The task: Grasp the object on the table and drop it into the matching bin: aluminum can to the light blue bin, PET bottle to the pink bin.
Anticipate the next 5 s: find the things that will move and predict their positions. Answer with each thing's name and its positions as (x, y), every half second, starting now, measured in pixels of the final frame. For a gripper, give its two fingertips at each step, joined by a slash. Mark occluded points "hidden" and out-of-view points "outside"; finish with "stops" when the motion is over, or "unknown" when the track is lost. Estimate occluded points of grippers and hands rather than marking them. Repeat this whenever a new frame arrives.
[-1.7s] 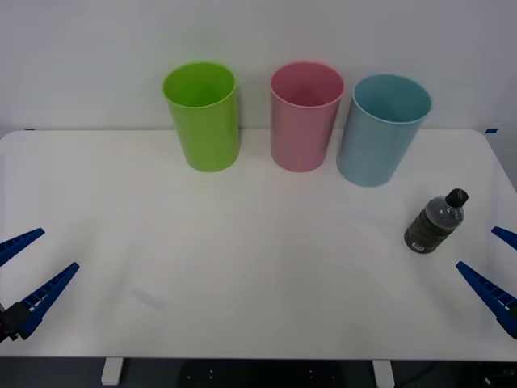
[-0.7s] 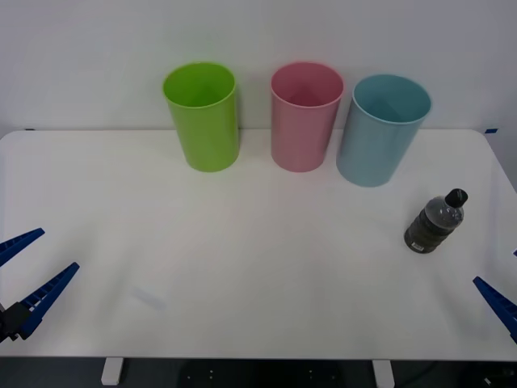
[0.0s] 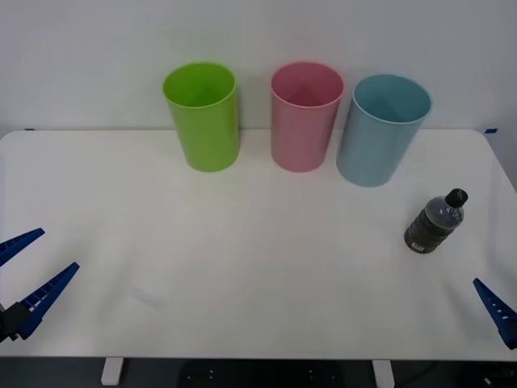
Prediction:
PET bottle with black cap: (435, 222) (435, 222) (435, 222) (435, 222) (435, 222) (435, 222) (436, 222) (435, 224) (434, 217) (433, 200) (432, 183)
robot's right gripper: (480, 281)/outside (459, 267)/(503, 250) (440, 255)/(481, 239) (426, 246)/(465, 230) (414, 232)/(453, 218) (408, 222)/(447, 209) (410, 222)/(442, 211) (418, 219)/(427, 216) (424, 220)/(433, 216) (419, 211)/(428, 207) (410, 183)/(418, 180)

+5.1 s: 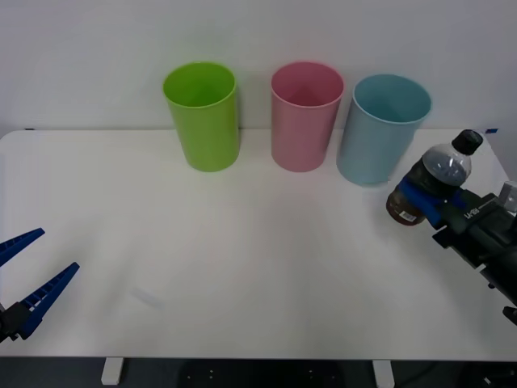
PET bottle with black cap: (431, 179) (419, 132) (397, 85) (371, 48) (344, 35) (322, 26) (318, 36) (307, 105) hidden hidden hidden
robot's right gripper: (408, 175)/(417, 171) (393, 131)/(401, 126) (373, 87)/(382, 83) (347, 49)/(356, 45) (317, 30)/(326, 28) (305, 27)/(314, 25) (298, 29)/(319, 23) (288, 33)/(331, 21) (293, 49)/(336, 33) (314, 87)/(356, 64) (353, 129)/(390, 100)

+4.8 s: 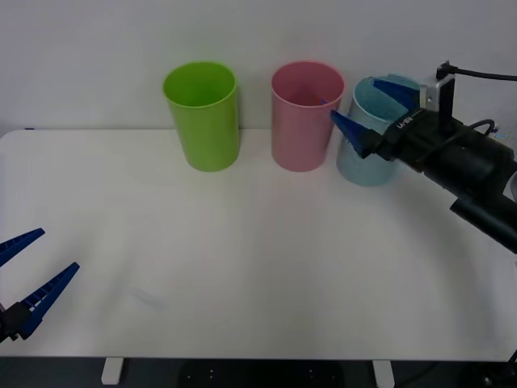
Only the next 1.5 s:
robot's right gripper: (337, 113)/(375, 86) (377, 150)/(414, 119) (412, 187)/(451, 159) (436, 216)/(476, 189)

